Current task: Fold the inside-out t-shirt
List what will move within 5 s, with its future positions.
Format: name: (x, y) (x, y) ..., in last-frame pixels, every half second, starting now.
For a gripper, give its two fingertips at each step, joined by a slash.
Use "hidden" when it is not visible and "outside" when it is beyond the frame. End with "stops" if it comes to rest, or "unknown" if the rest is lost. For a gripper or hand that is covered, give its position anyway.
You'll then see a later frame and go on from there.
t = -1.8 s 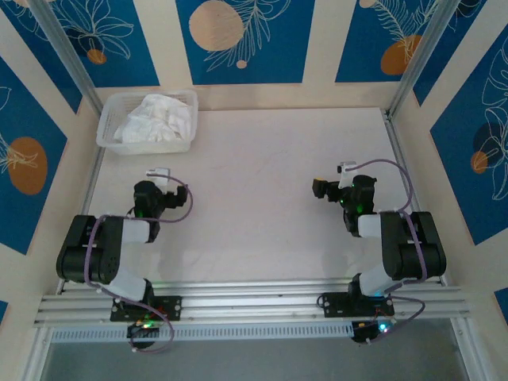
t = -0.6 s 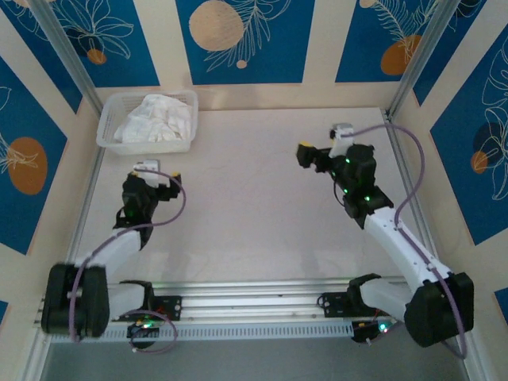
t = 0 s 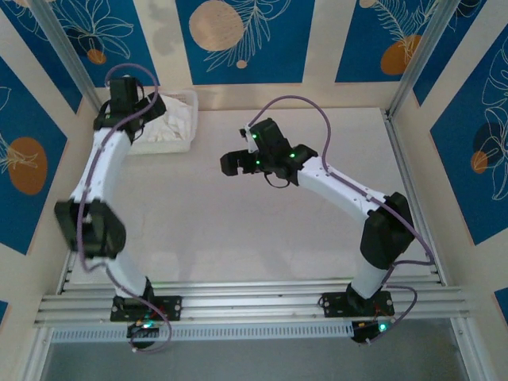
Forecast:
white t-shirt: (156, 121) (156, 121) (156, 121) (156, 121) (156, 121) (156, 113) (172, 130) (191, 172) (210, 217) stops
robot's left gripper: (131, 116)/(155, 104) (158, 128)/(165, 122) (137, 59)/(137, 59) (152, 110)/(160, 106) (153, 127)/(170, 122) (160, 106)/(160, 106) (138, 40)/(138, 40) (189, 150)/(192, 149) (176, 196)/(185, 192) (201, 211)/(201, 211) (185, 197)/(185, 196)
robot's right gripper: (226, 163)/(252, 158) (235, 165)/(261, 161) (235, 158)/(262, 155) (237, 159)/(264, 156) (243, 157)/(269, 155) (243, 157)/(270, 156) (246, 154)/(273, 155) (270, 155)/(295, 163) (235, 192)/(259, 193) (230, 199)/(231, 199) (202, 208)/(220, 205)

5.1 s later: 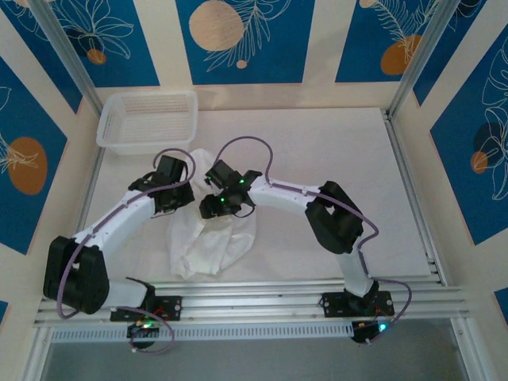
white t-shirt: (210, 217) (210, 217) (211, 215) (235, 191) (236, 217) (236, 220) (233, 220) (253, 216) (272, 212) (284, 211) (284, 213)
robot's left gripper: (184, 197)/(184, 197) (176, 186)/(176, 186) (175, 183)/(175, 183) (146, 134)/(146, 134) (150, 175)/(163, 168) (213, 167)/(226, 164) (218, 172)/(233, 170) (208, 165)/(223, 164) (193, 140)/(209, 140) (258, 162)/(272, 164) (287, 179)/(287, 179)
robot's right gripper: (206, 213)/(218, 210) (221, 203)/(242, 199) (229, 201)/(230, 201) (301, 121)/(302, 121) (211, 220)/(216, 216) (294, 189)/(306, 198) (283, 219)/(296, 230) (286, 176)/(287, 176) (273, 170)/(274, 170) (303, 260)/(303, 260) (305, 257)/(306, 257)

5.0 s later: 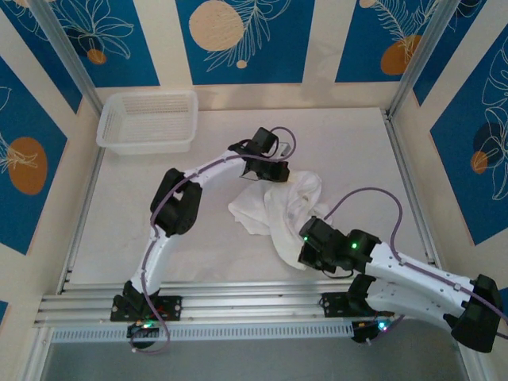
white t-shirt: (284, 213) (248, 154) (245, 201) (245, 210) (248, 210) (252, 210) (252, 210) (252, 210) (252, 209) (254, 206) (248, 148)
robot's left gripper: (288, 178)/(288, 178) (234, 122)/(234, 122) (198, 203)/(210, 204) (215, 191)/(225, 188) (224, 196)/(224, 196) (221, 193)/(221, 193) (213, 187)/(216, 186) (214, 203)/(214, 202) (216, 210)/(222, 207) (210, 194)/(210, 194) (127, 114)/(127, 114)
robot's right gripper: (305, 257)/(306, 257) (302, 174)/(302, 175) (299, 210)/(300, 210) (295, 210)/(296, 210) (302, 205)/(311, 210) (317, 208)/(330, 223) (321, 214)/(328, 221) (322, 209)/(322, 209) (321, 207)/(322, 208) (325, 194)/(325, 194) (364, 128)/(364, 128)

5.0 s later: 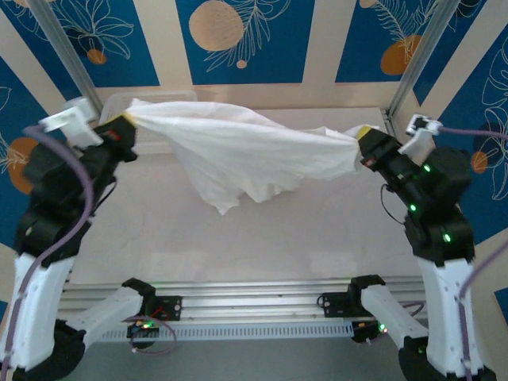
white t-shirt: (248, 148) (248, 200) (261, 192) (264, 187) stops
robot's left gripper: (129, 114)/(129, 114) (117, 93)/(117, 93) (169, 99)/(184, 94) (195, 118)/(214, 121) (234, 210)/(248, 236) (238, 210)/(249, 240) (237, 209)/(249, 239) (253, 215)/(263, 243) (260, 216)/(270, 243) (284, 228)/(292, 254) (302, 226)/(308, 245)
robot's right gripper: (363, 128)/(363, 128) (375, 81)/(376, 82) (359, 63)/(366, 77) (302, 124)/(315, 130) (313, 246)/(328, 256) (325, 244)/(337, 259) (333, 246)/(334, 247) (325, 234)/(328, 239) (320, 242)/(321, 243) (317, 236)/(317, 237) (331, 225)/(332, 226)

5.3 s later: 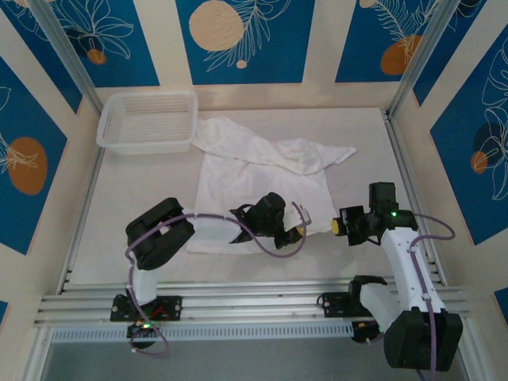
robot's left gripper: (303, 234)/(303, 236) (291, 224)/(296, 234) (295, 227)/(302, 240) (300, 225)/(307, 239) (316, 227)/(323, 243) (311, 217)/(321, 231) (288, 210)/(300, 221) (262, 208)/(274, 219) (246, 212)/(250, 216) (249, 204)/(249, 205) (245, 206)/(245, 206)
robot's right gripper: (333, 225)/(334, 226) (340, 228)/(341, 229) (330, 224)/(335, 236) (326, 234)/(327, 237) (328, 231)/(329, 233) (332, 229)/(332, 231) (336, 228)/(337, 230) (337, 228)/(337, 230) (337, 227)/(338, 229) (329, 192)/(343, 214) (349, 176)/(354, 198)

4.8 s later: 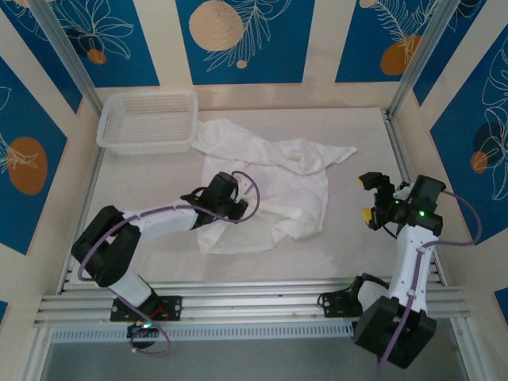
white t-shirt: (265, 186) (267, 186) (268, 182) (269, 182) (267, 191) (269, 184) (265, 173) (264, 193) (267, 206) (270, 195) (268, 189)
robot's left gripper: (243, 204)/(243, 204) (252, 189)/(252, 189) (253, 179)/(253, 179) (255, 179)/(255, 179) (266, 146)/(267, 146) (282, 142)/(282, 142) (303, 142)/(303, 142) (310, 137)/(310, 137) (310, 102)/(311, 102) (324, 120)/(324, 120) (323, 143)/(323, 143)
robot's right gripper: (358, 180)/(363, 207) (275, 219)/(280, 219) (245, 201)/(246, 201) (270, 165)/(271, 165) (239, 193)/(240, 193) (258, 175)/(258, 175) (271, 170)/(272, 170) (263, 194)/(264, 194) (257, 237)/(258, 236) (256, 214)/(256, 214) (240, 208)/(264, 205)

